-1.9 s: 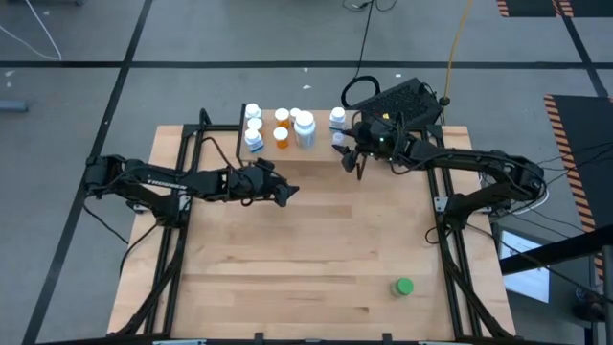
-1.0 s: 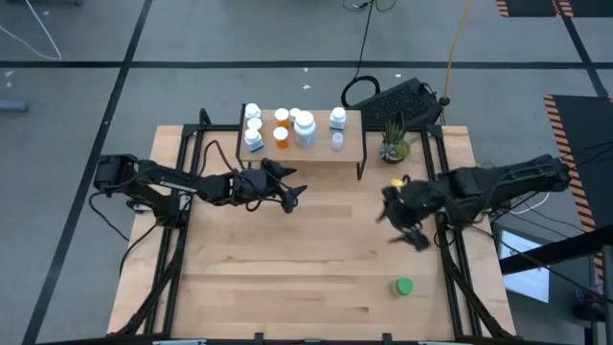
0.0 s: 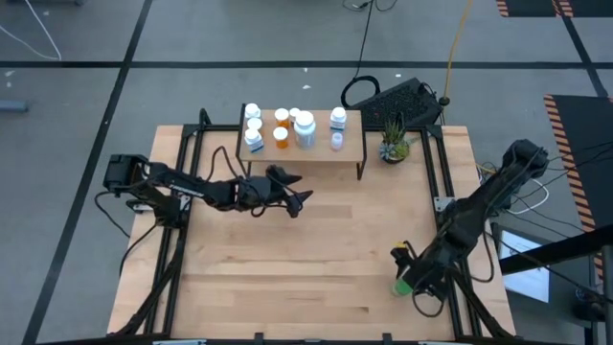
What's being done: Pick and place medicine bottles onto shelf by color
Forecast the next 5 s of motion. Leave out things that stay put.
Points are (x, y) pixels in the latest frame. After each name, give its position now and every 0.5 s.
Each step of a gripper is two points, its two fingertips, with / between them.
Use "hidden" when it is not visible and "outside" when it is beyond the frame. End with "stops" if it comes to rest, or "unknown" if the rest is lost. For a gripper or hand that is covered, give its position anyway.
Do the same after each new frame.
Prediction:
green-capped medicine bottle: (401, 287) (397, 286) (370, 193) (352, 133) stops
robot's left gripper: (303, 178)/(313, 192) (305, 184)/(314, 199) (304, 184)/(313, 198) (301, 180)/(312, 194) (298, 187)/(309, 201) (300, 184)/(310, 196) (304, 181)/(313, 186) (297, 172)/(297, 172) (273, 201)/(273, 202) (259, 211)/(259, 212) (242, 210)/(242, 211)
robot's right gripper: (414, 297)/(398, 281) (403, 294)/(393, 283) (366, 215)/(363, 201) (349, 130)/(352, 116) (348, 126)/(352, 114) (350, 133)/(355, 121) (357, 126)/(366, 107) (366, 164)/(367, 159) (368, 197)/(368, 196) (373, 193)/(373, 193) (387, 192)/(387, 192)

